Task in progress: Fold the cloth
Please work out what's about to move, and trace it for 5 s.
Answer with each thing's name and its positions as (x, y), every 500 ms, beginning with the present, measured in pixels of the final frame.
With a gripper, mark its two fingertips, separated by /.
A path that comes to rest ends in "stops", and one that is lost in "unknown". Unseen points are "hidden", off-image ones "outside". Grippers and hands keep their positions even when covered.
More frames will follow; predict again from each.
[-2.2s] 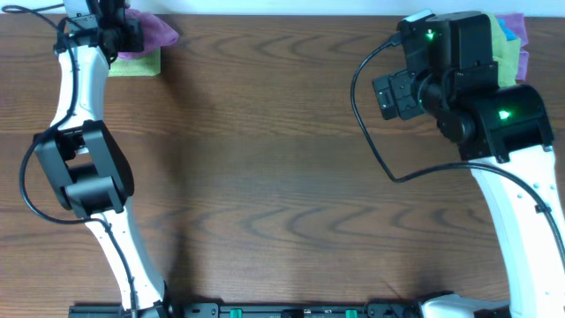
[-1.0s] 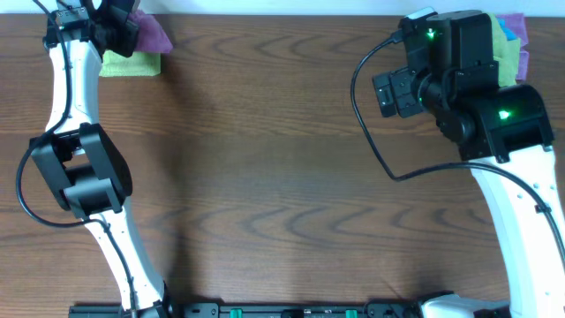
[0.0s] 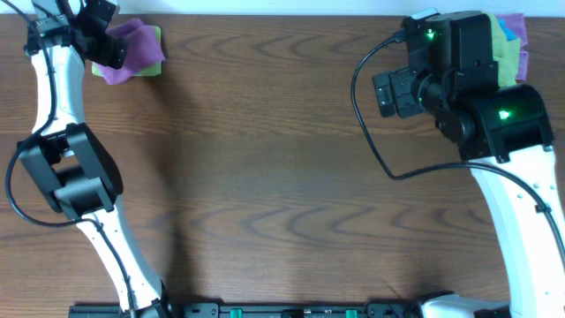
robot's left gripper: (87, 30)/(125, 47) (70, 38)/(111, 47) (89, 57)/(122, 58) (119, 60)/(120, 60) (112, 56)/(113, 56) (106, 58)/(106, 58) (108, 61)/(109, 61) (99, 46)/(100, 46) (92, 31)/(93, 31) (94, 27)/(95, 27) (94, 24)/(94, 24)
robot's right gripper: (382, 81)/(438, 64) (381, 82)/(438, 65) (381, 81)/(438, 65) (381, 81)/(438, 65) (381, 81)/(438, 65) (380, 82)/(436, 65) (375, 82)/(428, 67) (375, 82)/(429, 68) (375, 84)/(429, 69) (375, 87)/(429, 73) (374, 90)/(427, 75)

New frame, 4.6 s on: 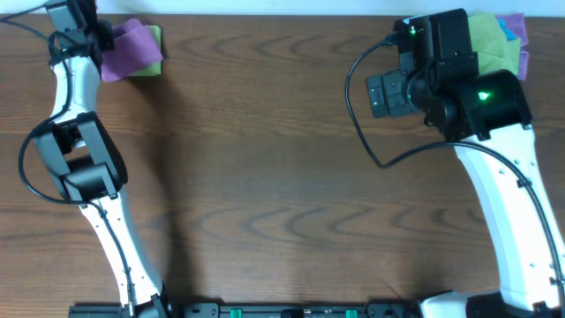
robot's left gripper: (92, 22)/(93, 22) (88, 20)/(89, 20) (84, 41)/(84, 40) (103, 61)/(104, 61) (103, 49)/(104, 49) (105, 39)/(106, 39) (104, 28)/(107, 28) (89, 19)/(94, 18) (106, 51)/(108, 51) (143, 100)/(145, 100) (112, 179)/(169, 180)
robot's right gripper: (375, 88)/(429, 74) (374, 90)/(427, 75) (373, 89)/(427, 75) (373, 90)/(427, 75) (373, 90)/(427, 75) (373, 90)/(427, 76) (375, 98)/(428, 84) (377, 99)/(431, 85) (423, 120)/(491, 104) (453, 188)/(528, 176) (420, 200)/(483, 185)

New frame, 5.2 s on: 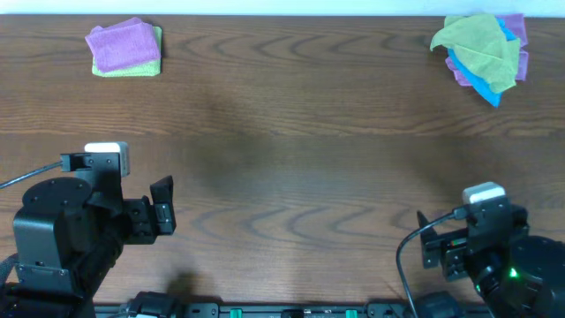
robot's left gripper: (110, 179)/(169, 180) (113, 181)/(172, 182) (91, 190)/(152, 187) (112, 180)/(163, 176) (127, 179)/(174, 177) stops
robot's right gripper: (419, 213)/(479, 197) (419, 232)/(476, 215) (419, 233)/(476, 216) (418, 233)/(476, 216) (418, 233)/(476, 216) (418, 233)/(476, 216) (418, 233)/(476, 216) (418, 233)/(476, 216) (419, 214)/(479, 198) (404, 205)/(458, 195) (389, 205)/(436, 196)

